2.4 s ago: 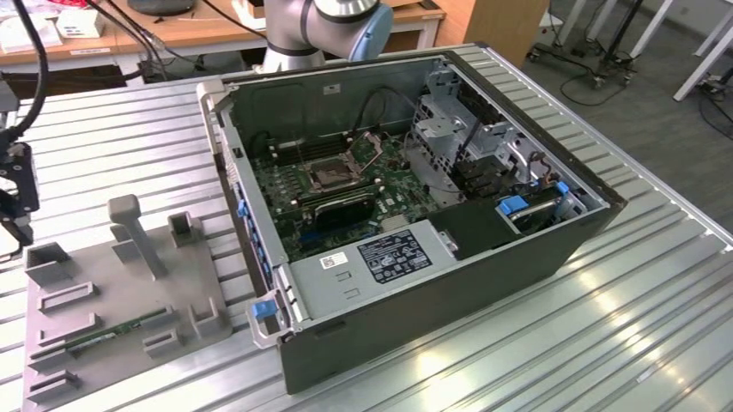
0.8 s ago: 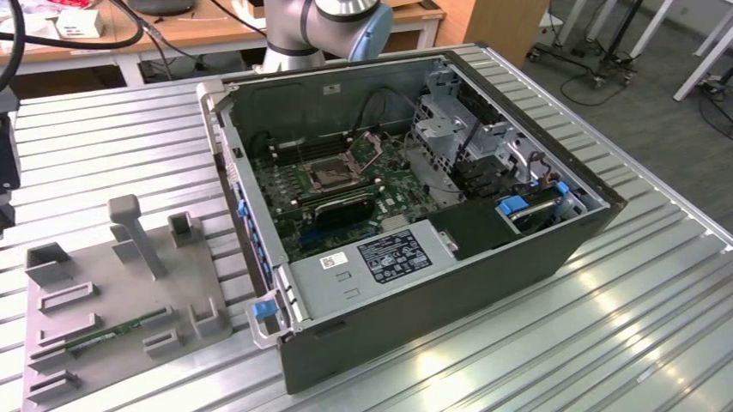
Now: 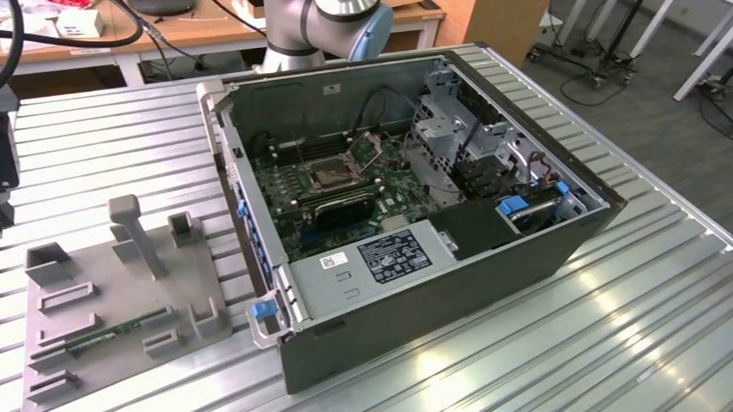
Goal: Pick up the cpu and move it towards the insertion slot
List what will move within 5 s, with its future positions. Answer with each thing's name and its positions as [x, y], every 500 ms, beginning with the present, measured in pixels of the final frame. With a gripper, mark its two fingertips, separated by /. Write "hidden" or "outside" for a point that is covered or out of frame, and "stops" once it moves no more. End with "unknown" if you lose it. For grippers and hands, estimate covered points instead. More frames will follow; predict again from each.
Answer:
gripper: [96, 279]/[44, 295] [96, 279]/[43, 295] [98, 278]/[46, 294] [101, 277]/[49, 293] [105, 276]/[53, 292] [108, 275]/[57, 291] [112, 274]/[61, 290] [114, 274]/[63, 289] stops

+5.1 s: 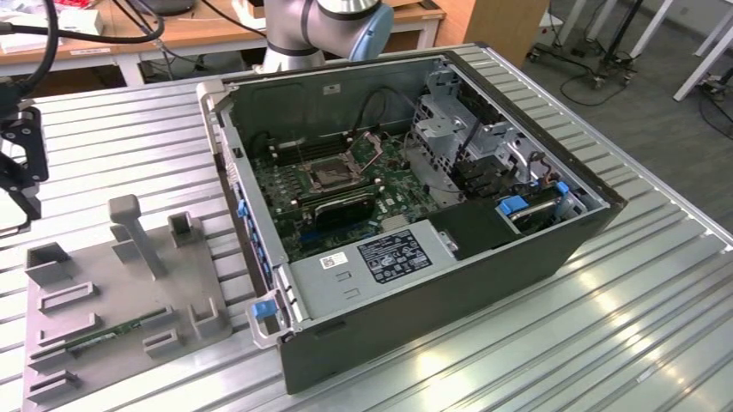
square silver CPU: [7, 217] [9, 216] [10, 216] [10, 215] [9, 213] [9, 212] [8, 210] [9, 209] [17, 207] [24, 205] [31, 203]
gripper: [118, 272]/[68, 288] [123, 271]/[73, 286] [124, 270]/[74, 286] [124, 270]/[74, 286] [123, 268]/[73, 284] [122, 267]/[71, 282] [122, 266]/[71, 282] [123, 266]/[72, 281] [128, 264]/[77, 280] [135, 262]/[86, 277] [143, 260]/[95, 275]

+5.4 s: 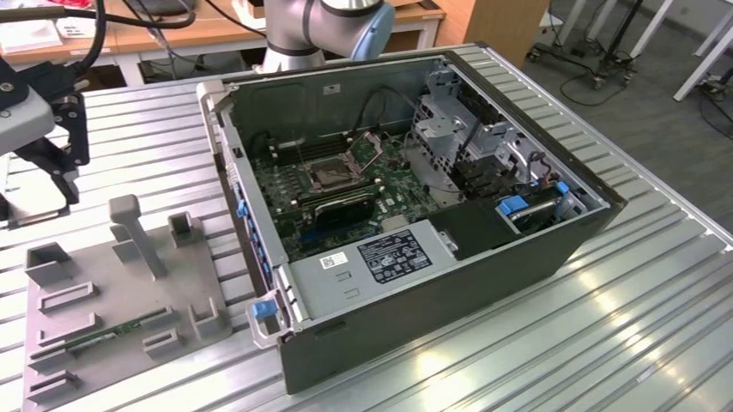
square silver CPU: [37, 201] [48, 199] [59, 197] [70, 194] [80, 192] [89, 190] [99, 188] [108, 186] [117, 185] [125, 183] [134, 181]
gripper: [150, 258]/[102, 273] [159, 256]/[111, 270] [168, 253]/[121, 268] [176, 251]/[130, 265] [184, 248]/[139, 262] [191, 246]/[147, 260] [198, 244]/[154, 258] [206, 242]/[162, 256] [212, 241]/[169, 254] [218, 239]/[175, 252] [225, 237]/[183, 250]

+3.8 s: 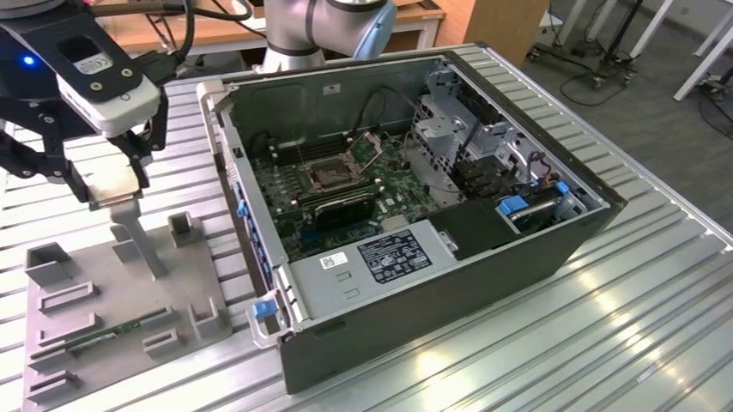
square silver CPU: [113, 185] [122, 183] [131, 182] [139, 180] [148, 178] [157, 176] [165, 174] [173, 173] [181, 171] [189, 169] [197, 168]
gripper: [209, 241]/[166, 255] [215, 240]/[172, 253] [222, 238]/[180, 251] [230, 235]/[188, 248] [237, 233]/[196, 246] [244, 231]/[204, 244] [251, 229]/[211, 242] [257, 228]/[218, 240] [263, 226]/[224, 238] [270, 224]/[232, 236] [276, 222]/[238, 234]

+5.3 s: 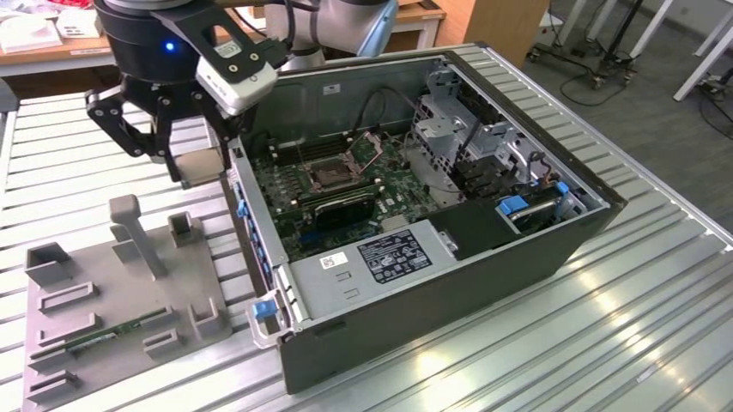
square silver CPU: [202, 167] [205, 166] [206, 166] [206, 166] [212, 164] [221, 162] [236, 159] [252, 155] [268, 152] [284, 149] [298, 146]
gripper: [279, 221]/[242, 233] [283, 221]/[245, 232] [283, 220]/[246, 232] [283, 220]/[246, 232] [287, 219]/[250, 231] [296, 217]/[259, 228] [308, 213]/[272, 224] [321, 210]/[286, 220] [335, 206]/[301, 216] [348, 202]/[315, 212] [360, 199]/[328, 209]

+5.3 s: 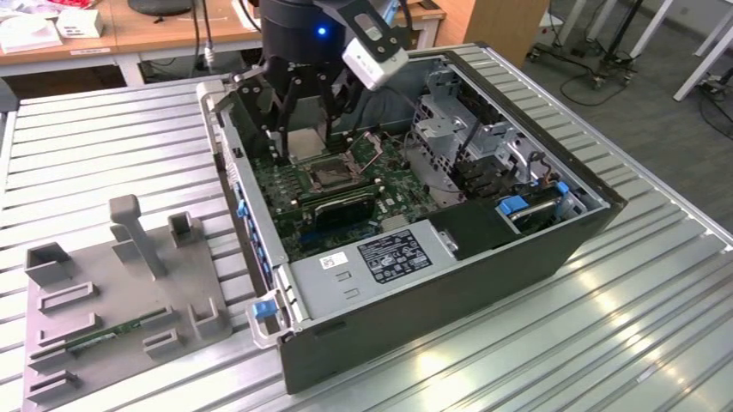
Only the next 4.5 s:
square silver CPU: [306, 144] [314, 143] [318, 142] [318, 142] [318, 142] [323, 141] [332, 139] [341, 138] [349, 136] [353, 135]
gripper: [365, 197]/[334, 207] [373, 195]/[342, 205] [376, 194]/[345, 204] [376, 194]/[345, 204] [376, 194]/[345, 204] [378, 193]/[348, 203] [386, 191]/[356, 201] [395, 188]/[366, 198] [403, 186]/[374, 195] [404, 186]/[376, 195]

